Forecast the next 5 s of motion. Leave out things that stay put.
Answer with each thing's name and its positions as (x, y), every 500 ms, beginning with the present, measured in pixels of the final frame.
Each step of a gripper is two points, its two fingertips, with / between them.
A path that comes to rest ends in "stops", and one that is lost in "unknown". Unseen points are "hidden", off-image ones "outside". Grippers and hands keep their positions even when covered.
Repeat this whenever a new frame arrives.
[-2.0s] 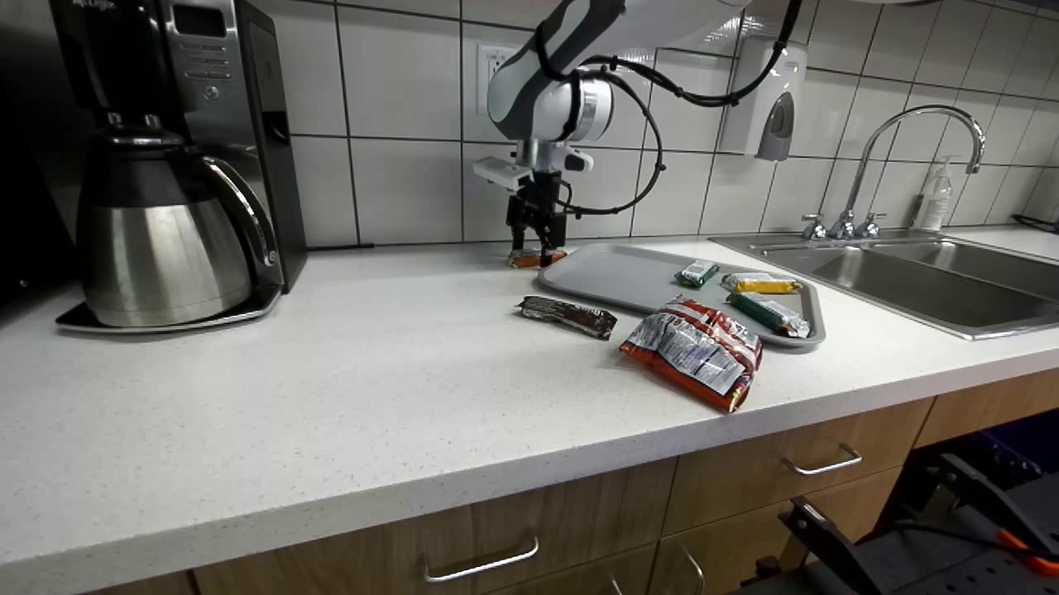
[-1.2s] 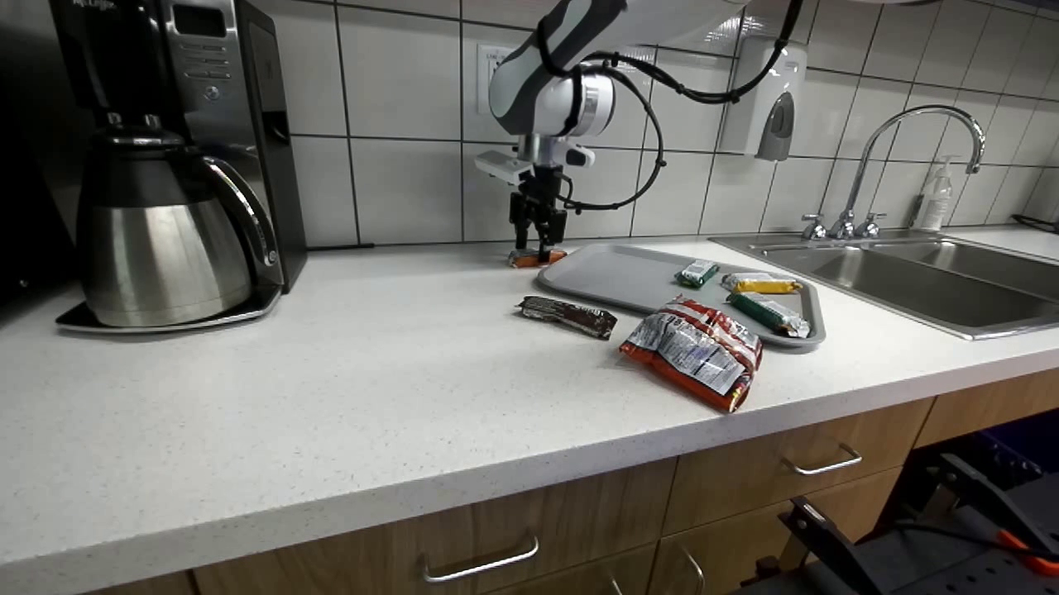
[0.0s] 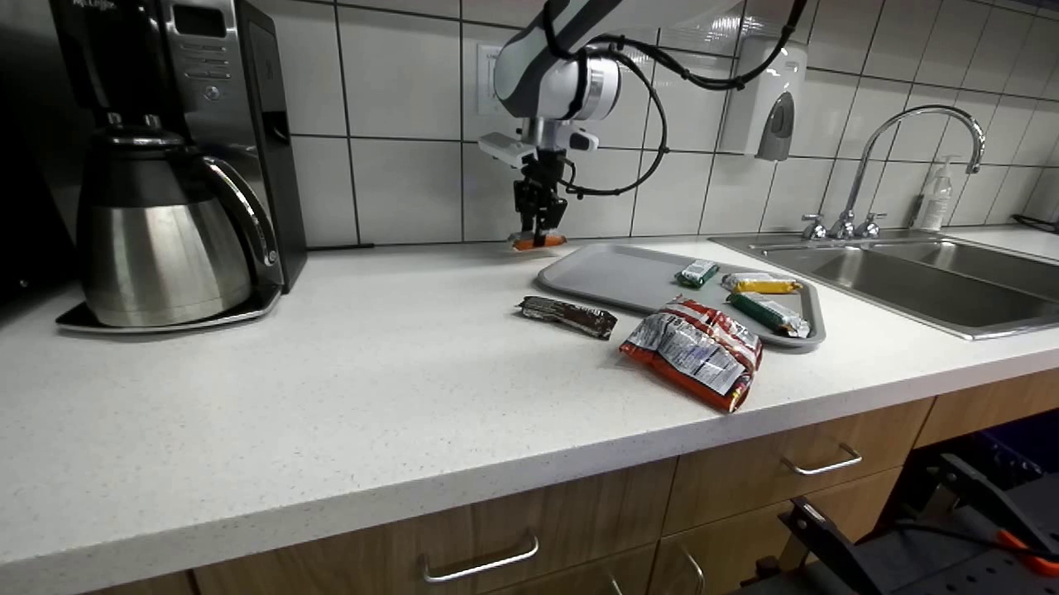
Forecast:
orange snack bar: (536, 241) (544, 230) (552, 228) (563, 236) (576, 247) (586, 251) (597, 256) (603, 263) stops
gripper: (539, 246)/(526, 238) (545, 236)/(532, 228) (553, 233)/(540, 225) (565, 237)/(551, 229) (579, 251)/(565, 244) (588, 256)/(574, 249) (601, 262)/(587, 255) (610, 268)/(592, 261) (619, 261)/(586, 247) stops

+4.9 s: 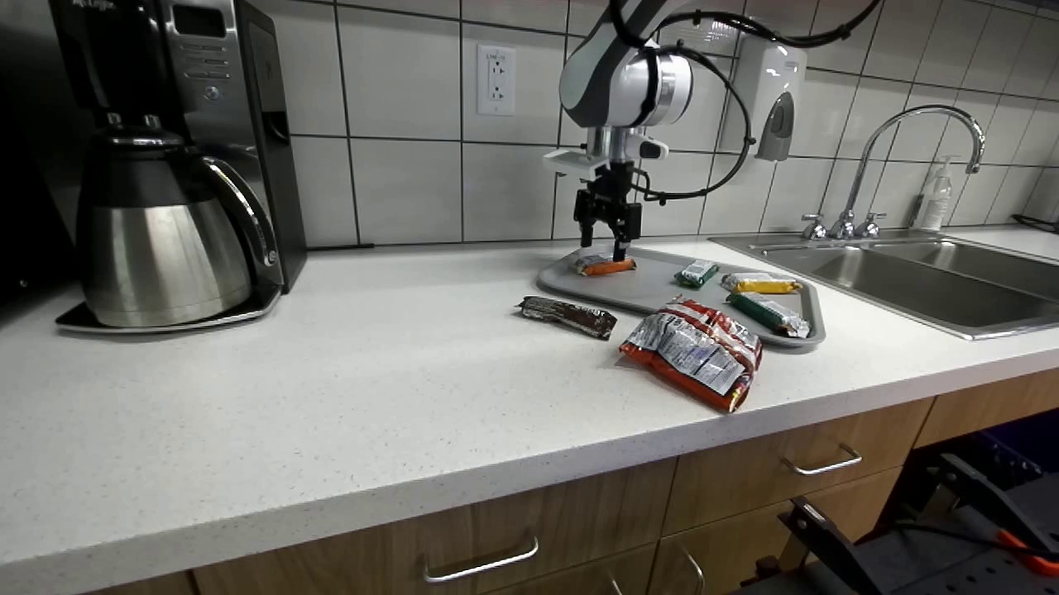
gripper: (618, 261)/(586, 248) (612, 256)/(578, 242) (608, 247)/(569, 234) (605, 247)/(558, 237) (604, 243)/(551, 235) (602, 255)/(548, 250) (597, 266)/(544, 265) (591, 262)/(540, 262) (583, 259)/(533, 259) (584, 265)/(541, 267) (588, 278)/(551, 283)

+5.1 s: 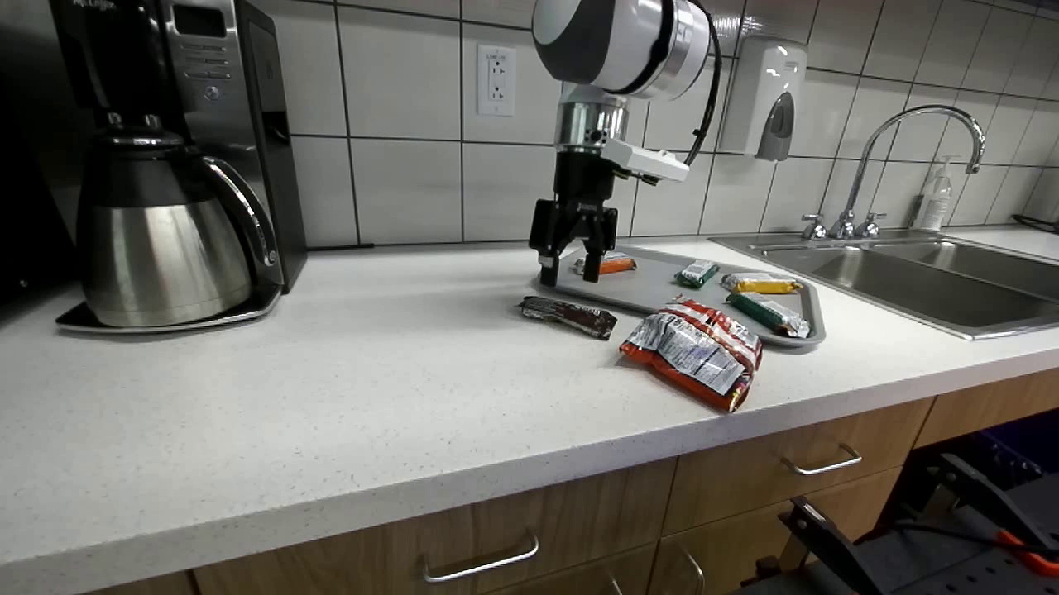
dark brown snack bar: (568, 316) (568, 316) (568, 316) (568, 316) (568, 316) (569, 315) (570, 313) (560, 299) (558, 277) (575, 267) (592, 257)
gripper: (587, 281)/(551, 287) (582, 291)/(548, 299) (580, 295)/(546, 306) (582, 298)/(550, 311) (584, 301)/(553, 316) (576, 311)/(558, 320) (569, 316)/(564, 319) (560, 305)/(554, 307) (550, 273)/(543, 274) (564, 261)/(557, 261) (591, 258)/(583, 257)

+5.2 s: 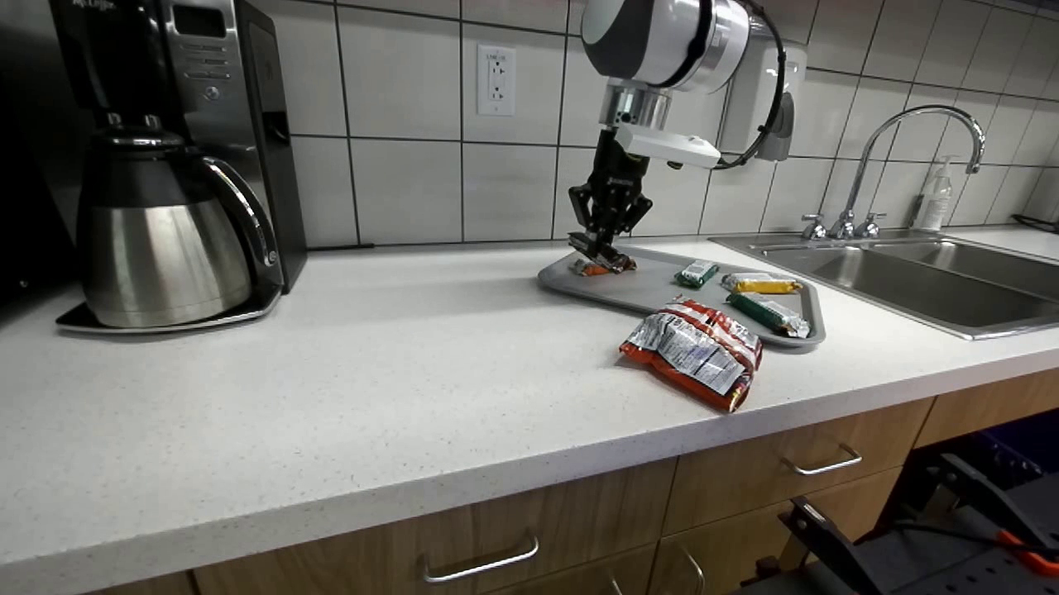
dark brown snack bar: (599, 253) (616, 250) (627, 251) (633, 262) (635, 273) (631, 281) (629, 281) stops
gripper: (601, 256)/(593, 256) (619, 254)/(611, 254) (628, 256)/(620, 255) (639, 265)/(630, 264) (638, 277)/(630, 276) (647, 281)/(617, 278) (656, 269)/(604, 263) (650, 247)/(599, 239) (650, 240)/(596, 231) (663, 245)/(604, 234) (681, 248)/(619, 237)

